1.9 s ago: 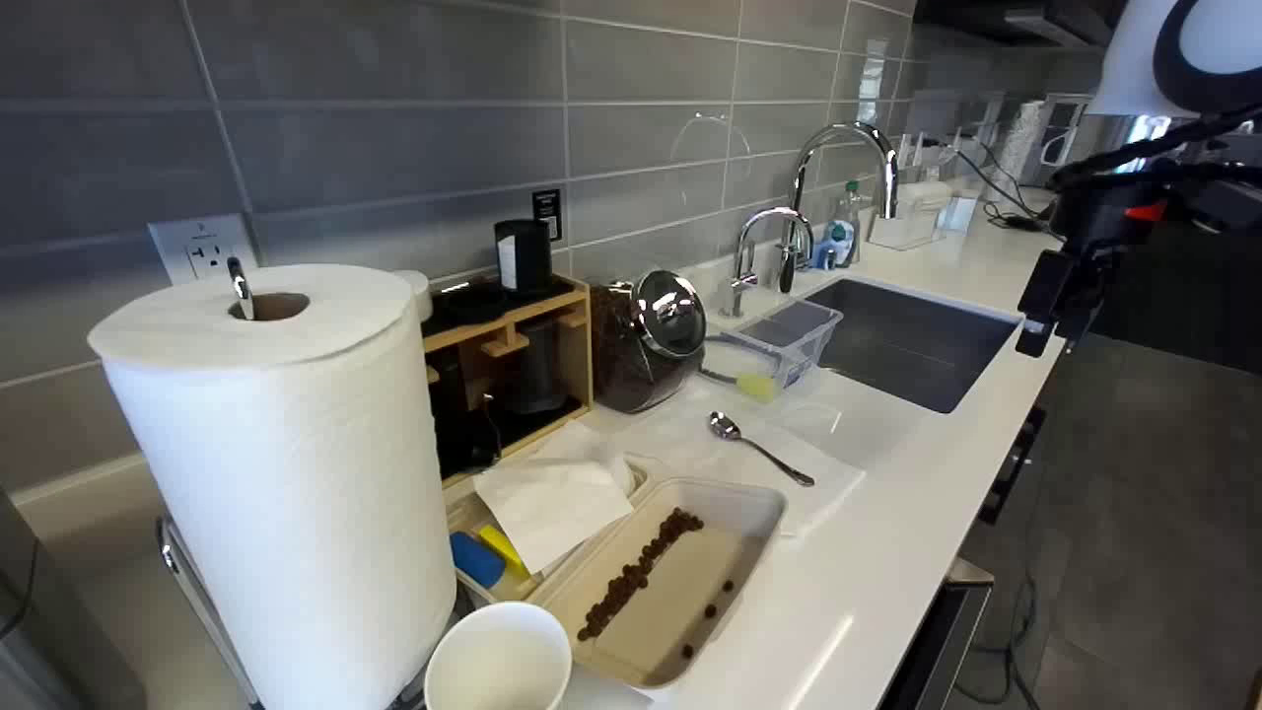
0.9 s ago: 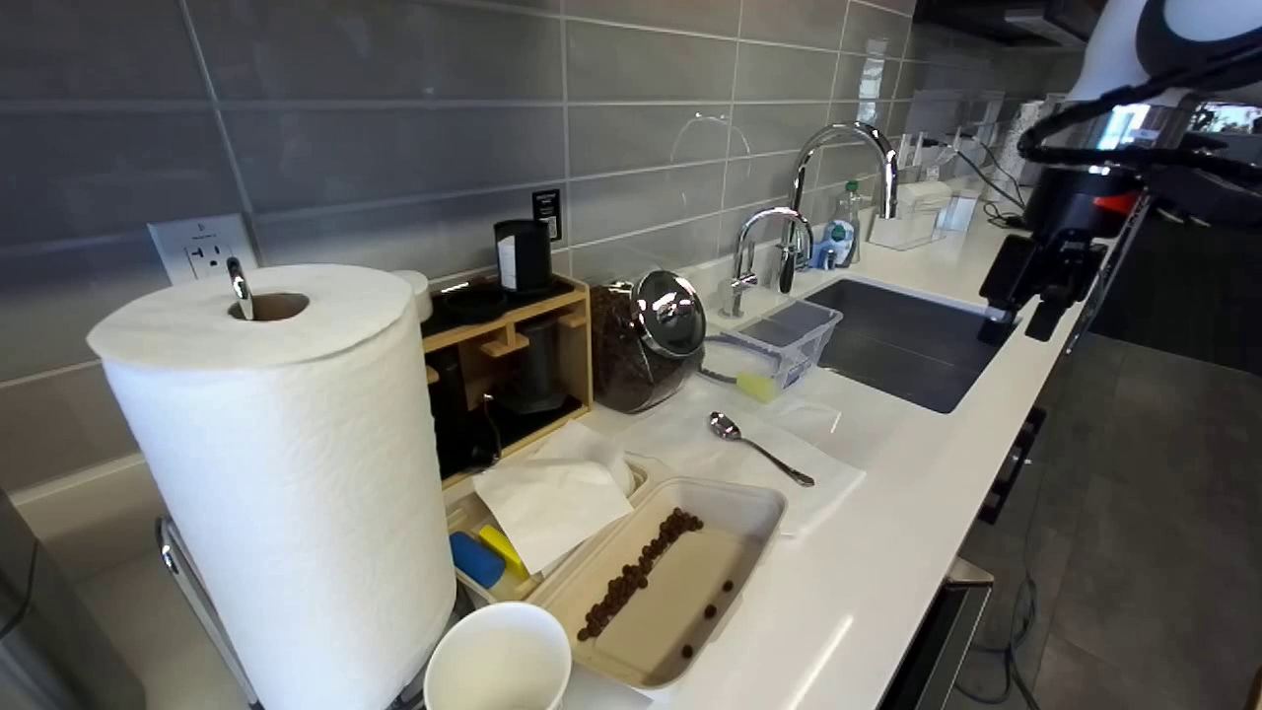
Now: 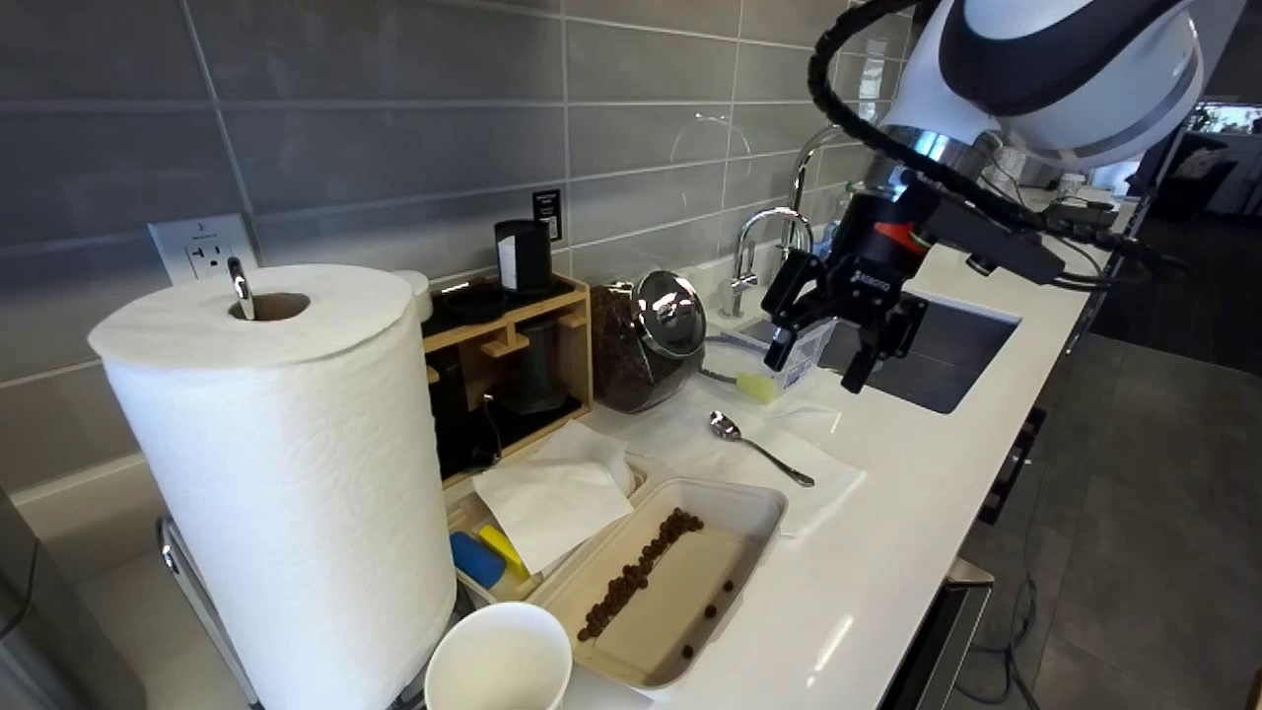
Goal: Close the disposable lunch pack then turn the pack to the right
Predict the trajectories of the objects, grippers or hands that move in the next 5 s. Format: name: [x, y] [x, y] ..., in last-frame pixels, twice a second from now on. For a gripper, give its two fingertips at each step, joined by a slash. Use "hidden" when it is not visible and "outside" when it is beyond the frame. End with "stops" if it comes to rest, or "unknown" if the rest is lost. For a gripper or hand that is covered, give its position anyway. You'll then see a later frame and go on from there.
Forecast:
beige clamshell lunch pack: [609, 558] [609, 558] [609, 558] [609, 558] [609, 558] [609, 558] [609, 558] [609, 558] [608, 552] [603, 537] [593, 519]
gripper: [848, 389]/[778, 370] [810, 460]/[735, 433] [828, 518]/[754, 486] [805, 504]/[777, 486] [807, 521]/[806, 521] [813, 571]/[813, 571] [816, 606]/[816, 605] [794, 592]/[793, 592] [768, 563]/[767, 563] [737, 525]/[736, 524] [731, 483]/[730, 483]

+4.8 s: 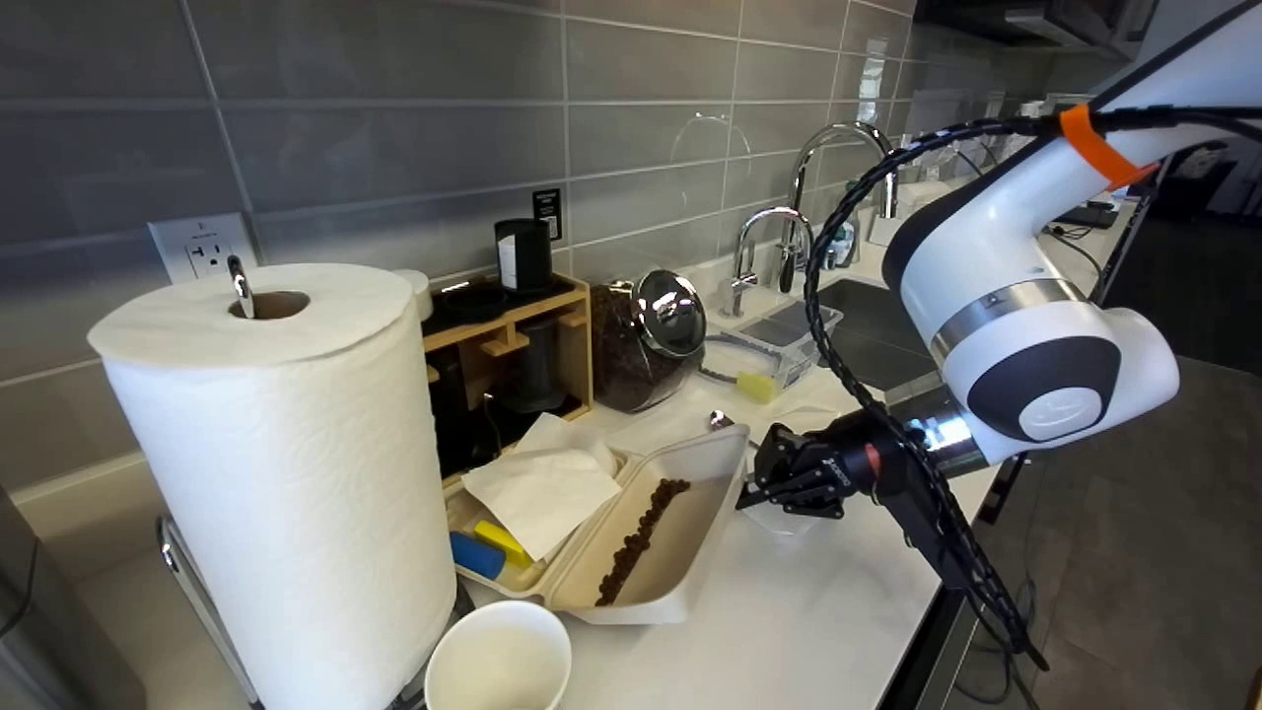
beige clamshell lunch pack: [599, 527] [583, 507] [568, 488] [558, 477] [549, 475] [542, 477] [534, 481] [531, 489] [544, 500] [560, 510] [583, 523]
gripper: [733, 504]/[733, 504] [720, 444]/[719, 444] [673, 396]/[673, 395] [624, 394]/[624, 394] [605, 404]/[605, 403] [593, 413]/[593, 413] [583, 414]/[583, 413] [574, 432]/[574, 432] [577, 447]/[577, 447] [597, 466]/[597, 466] [642, 496]/[641, 497]

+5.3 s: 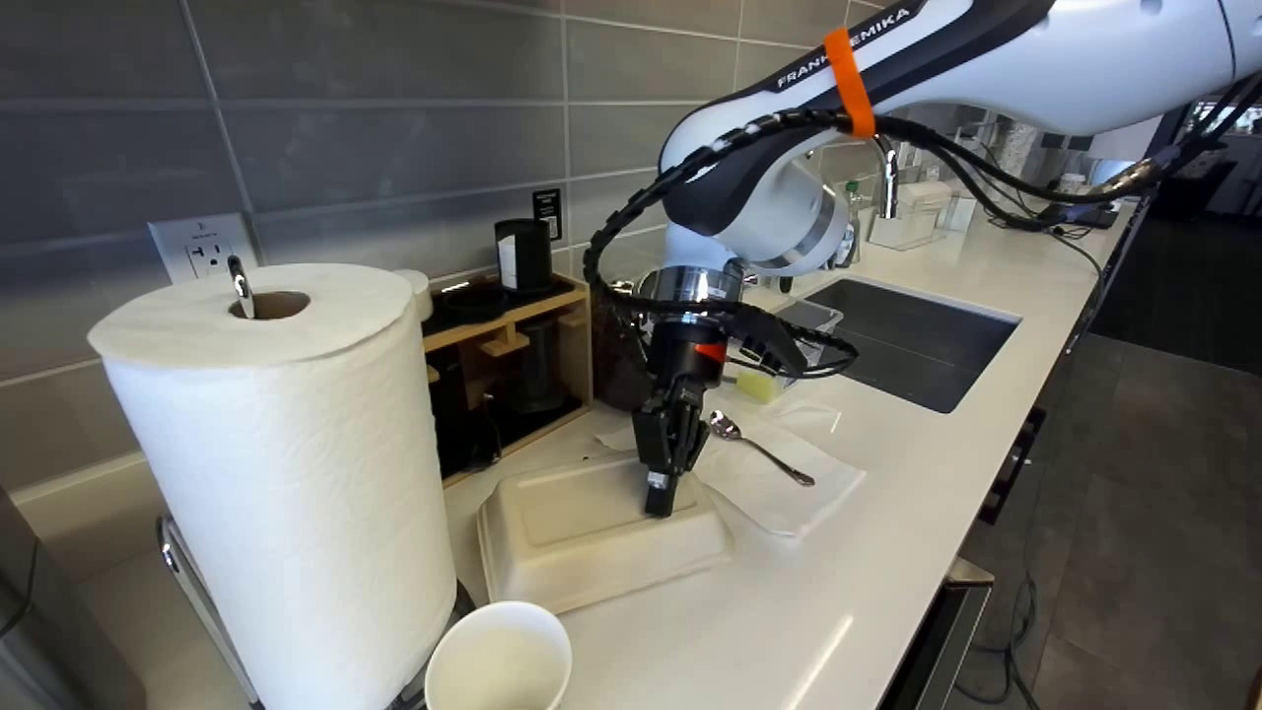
beige clamshell lunch pack: [599, 531] [601, 532] [601, 532] [601, 532] [601, 533] [601, 536] [601, 541] [604, 551] [617, 584] [617, 610] [621, 613]
gripper: [662, 516]/[662, 516] [665, 518]/[664, 518] [687, 410]/[687, 411] [659, 404]/[658, 404] [648, 439]/[648, 439] [649, 446]/[649, 446] [638, 446]/[638, 446] [649, 478]/[648, 478] [691, 515]/[690, 515] [696, 550]/[696, 550] [749, 486]/[749, 486]

